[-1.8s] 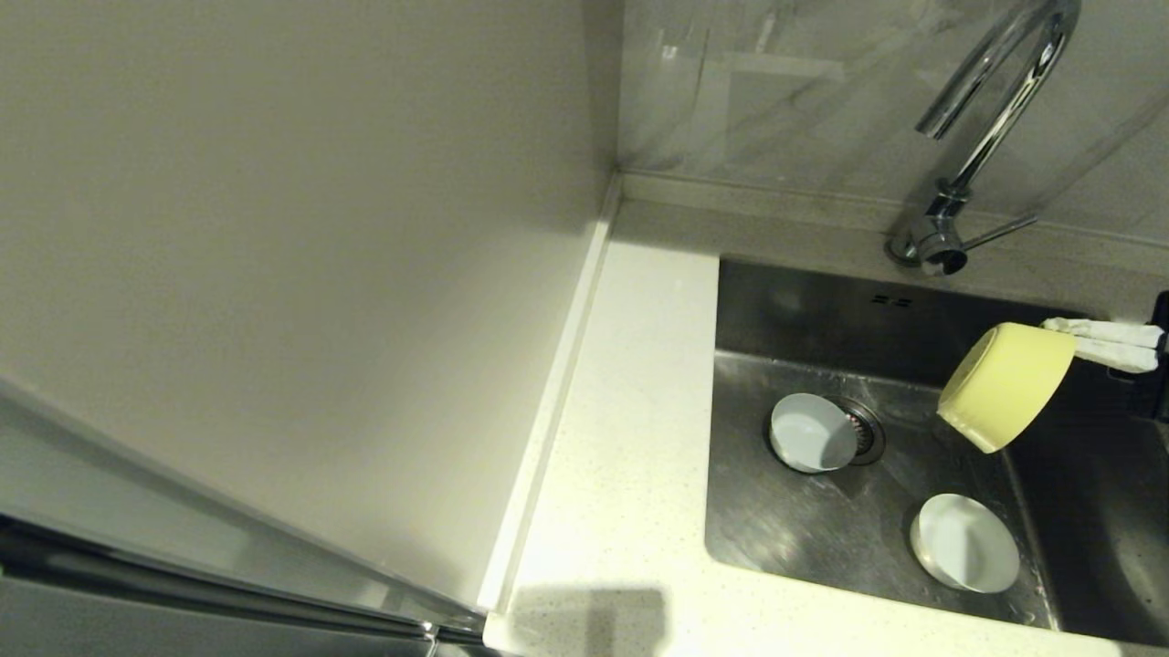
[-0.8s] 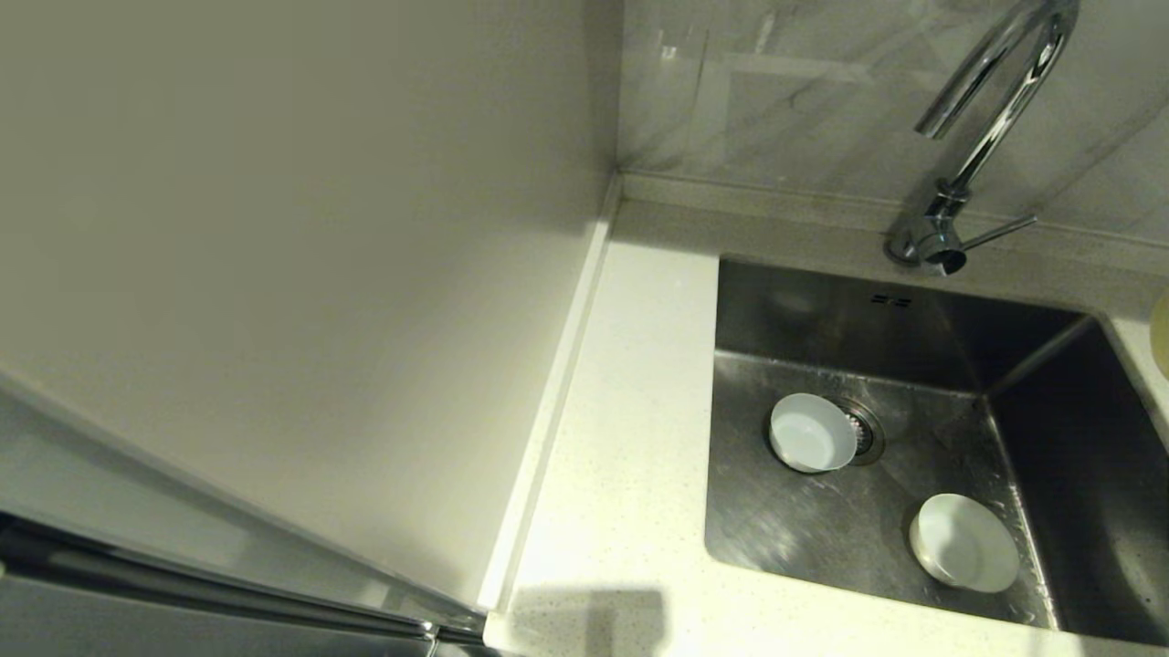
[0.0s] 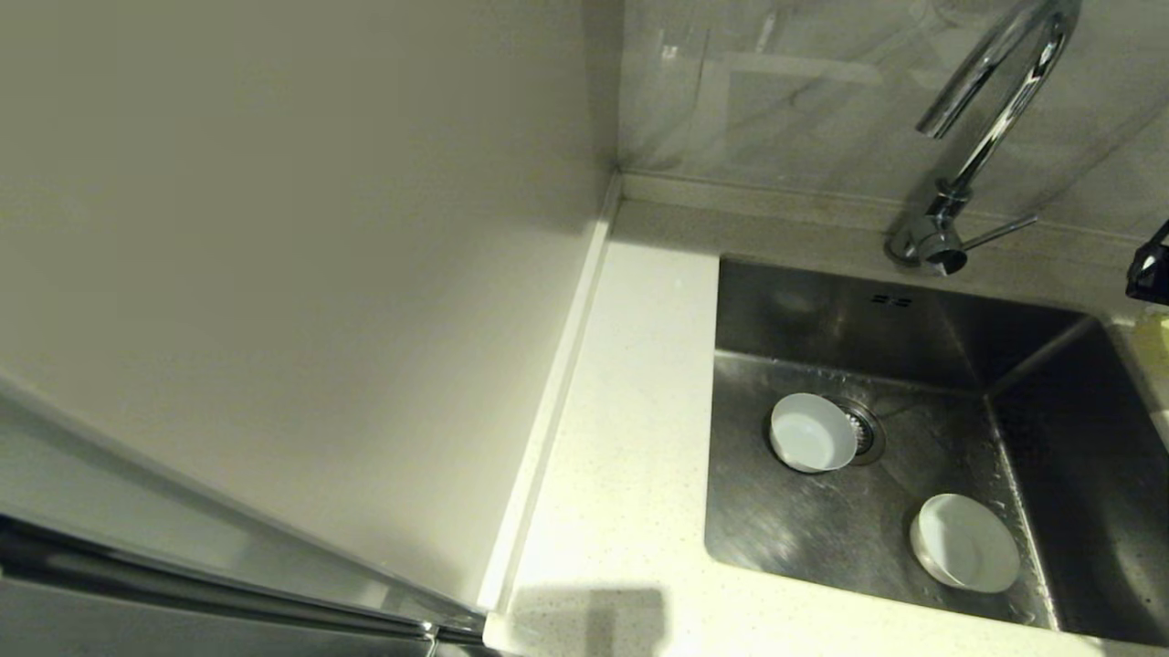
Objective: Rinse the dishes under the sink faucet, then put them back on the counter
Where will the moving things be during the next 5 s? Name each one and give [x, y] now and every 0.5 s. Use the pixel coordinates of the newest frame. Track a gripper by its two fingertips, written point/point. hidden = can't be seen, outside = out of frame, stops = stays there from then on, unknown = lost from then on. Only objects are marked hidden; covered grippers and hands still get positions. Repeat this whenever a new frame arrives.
robot's right gripper: [1148, 313]/[1151, 313] outside outside outside outside [1163, 336]/outside [1149, 291]/outside [978, 422]/[1067, 441] [911, 481]/[986, 465] [913, 431]/[995, 407] [843, 406]/[923, 383]

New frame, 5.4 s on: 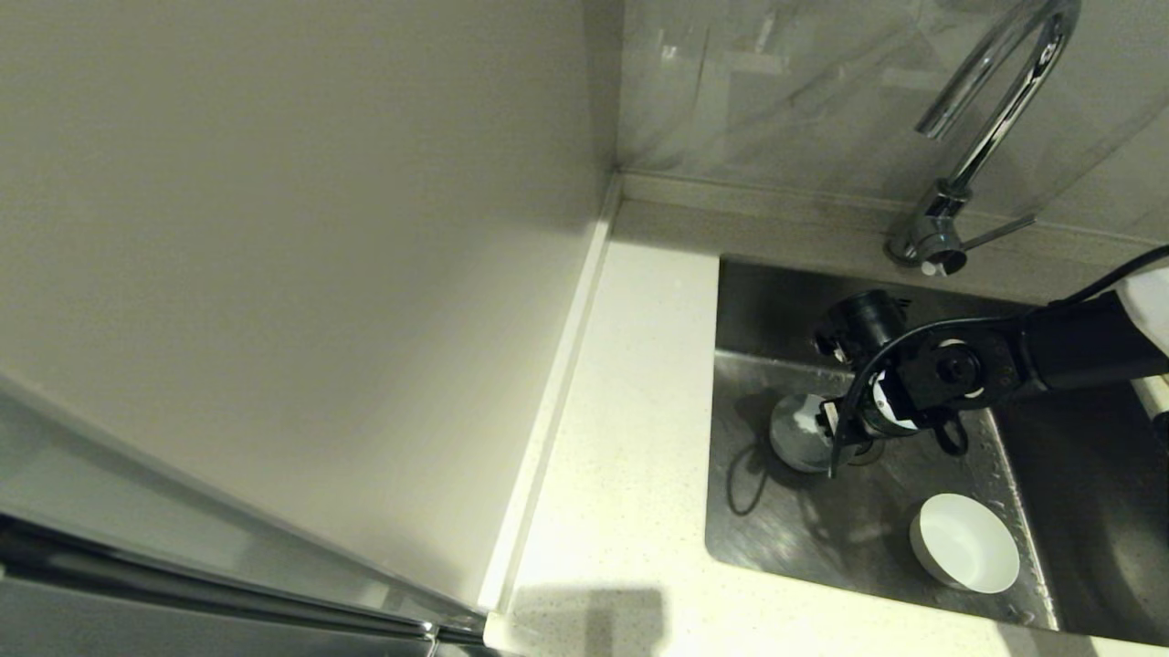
pale blue bowl: [813, 433] [813, 433] [813, 433] [813, 433] [813, 433] [813, 433] [815, 420] [895, 420] [1145, 396] hidden hidden
robot's right gripper: [826, 428]/[903, 411] [815, 434]/[895, 445] [812, 441]/[885, 463] [811, 430]/[878, 458] [826, 432]/[892, 462] [828, 442]/[857, 457] [854, 434]/[856, 435] [946, 429]/[948, 430] outside outside outside

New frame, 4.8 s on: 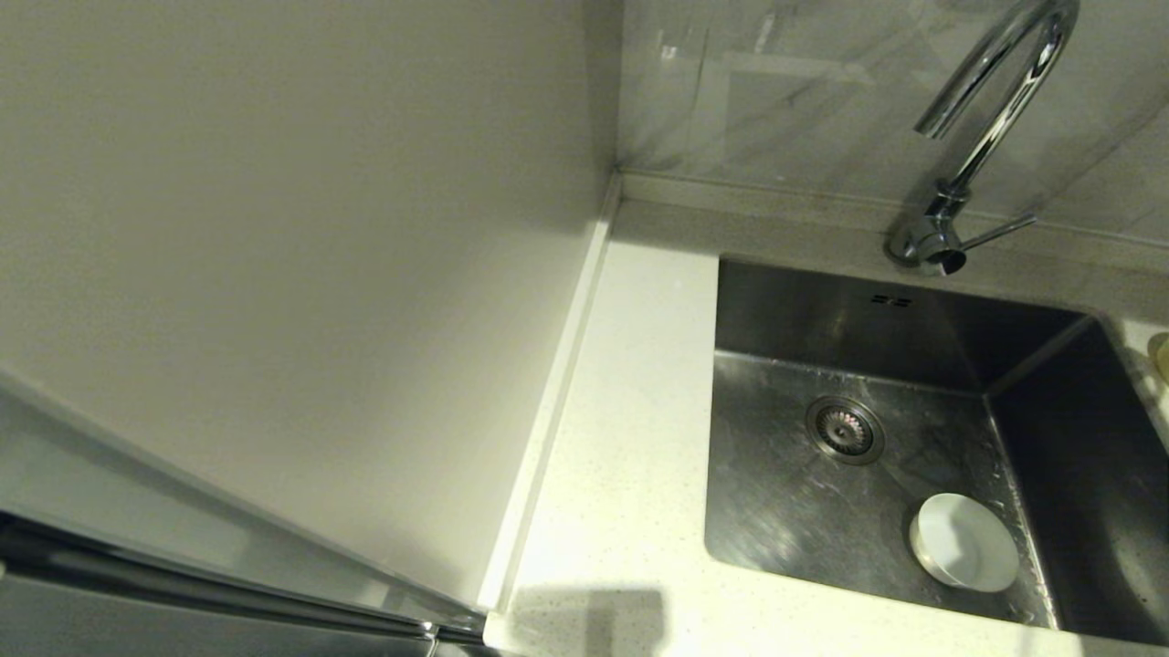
robot's right gripper: outside outside outside outside outside outside outside outside outside outside [1034, 480]/[1160, 486]

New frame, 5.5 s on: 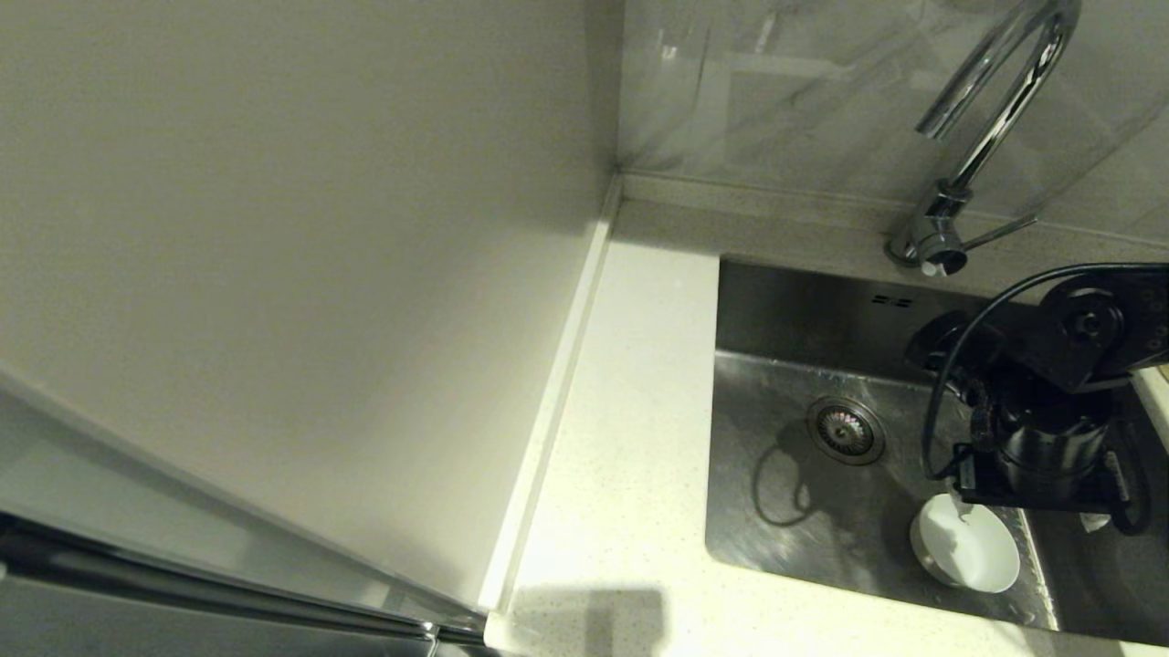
white bowl: [964, 542] [964, 542] [964, 542] [964, 542] [964, 542] [964, 542] [966, 543] [985, 540] [995, 520] [941, 476] [868, 423]
robot's right gripper: [965, 503]/[1084, 513] [910, 503]/[1013, 529] [868, 490]/[954, 520] [884, 483]/[964, 516] [887, 475]/[961, 511] [901, 485]/[974, 521] [920, 498]/[970, 522] [954, 504]/[956, 505] [955, 487]/[957, 488] [889, 428]/[891, 429] [848, 354]/[849, 356]

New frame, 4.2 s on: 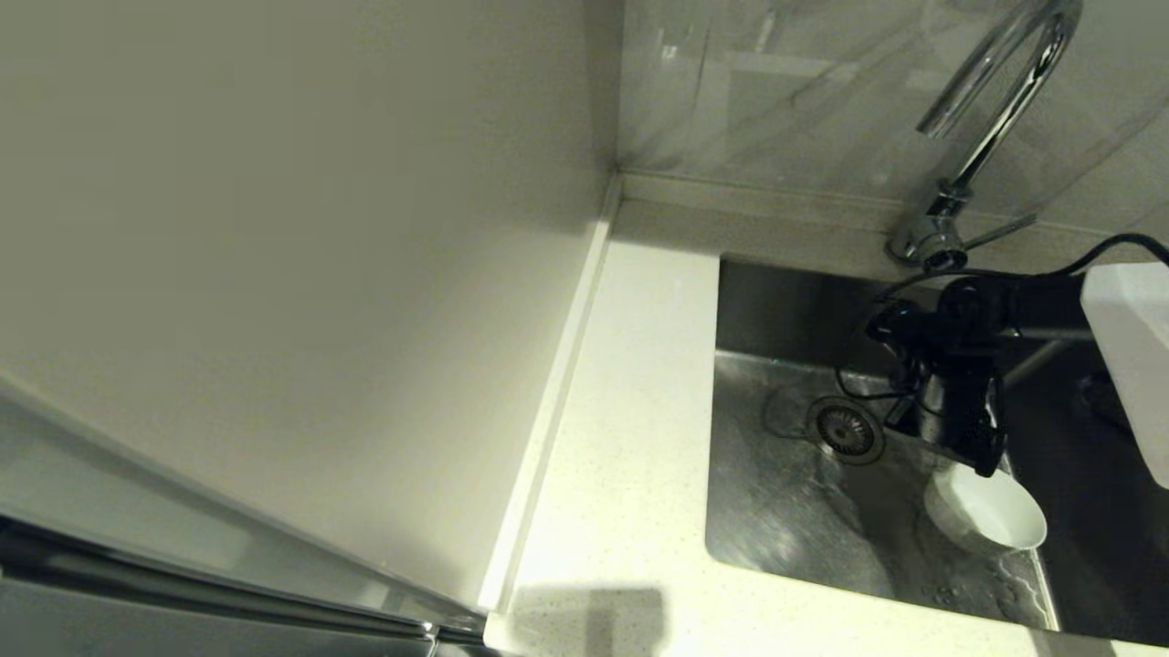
white bowl: [985, 507] [911, 455] [861, 387] [871, 349] [996, 379] hidden hidden hidden hidden hidden hidden
robot's right gripper: [932, 467]/[934, 468] [869, 394]/[872, 395] [843, 311]/[844, 314] [856, 264]/[857, 267] [944, 332]/[946, 334] outside outside outside outside outside outside

